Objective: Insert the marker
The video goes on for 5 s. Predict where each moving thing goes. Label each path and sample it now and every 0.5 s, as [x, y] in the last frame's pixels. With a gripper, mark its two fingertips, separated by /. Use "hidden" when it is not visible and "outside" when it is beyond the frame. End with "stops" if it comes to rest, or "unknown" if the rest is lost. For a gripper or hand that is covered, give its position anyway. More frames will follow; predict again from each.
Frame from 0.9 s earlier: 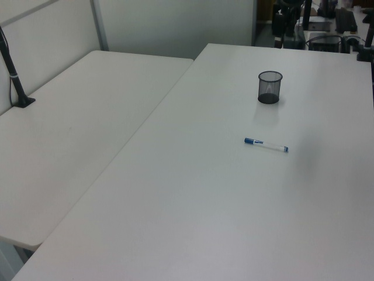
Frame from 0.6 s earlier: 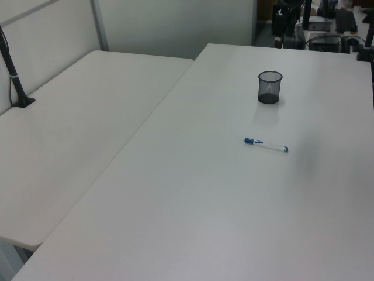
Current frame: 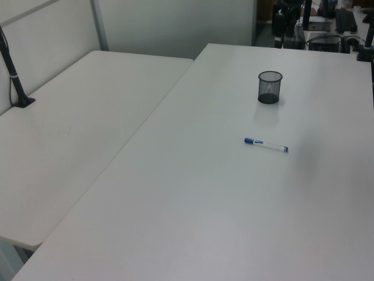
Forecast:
blue and white marker: [266, 145] [266, 145] [266, 145] [266, 145] [266, 145] [267, 144] [264, 135] [264, 82] [265, 58] [268, 60] [270, 73]
gripper: [289, 37]/[278, 47] [285, 40]/[280, 52] [273, 85]/[270, 101] [259, 120]/[255, 138] [254, 131]/[248, 147] [251, 139]/[247, 148] [248, 133]/[245, 137] [249, 75]/[245, 79] [251, 37]/[247, 39] [256, 47]/[254, 50] [255, 57]/[252, 60]

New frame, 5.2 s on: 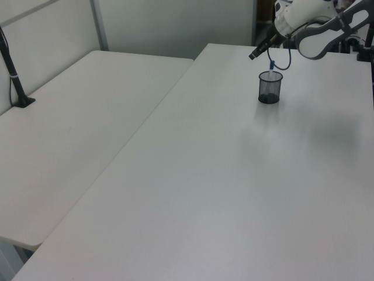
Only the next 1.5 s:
gripper: [255, 54]/[251, 58] [260, 41]/[246, 50] [274, 33]/[259, 42] [281, 32]/[267, 41]

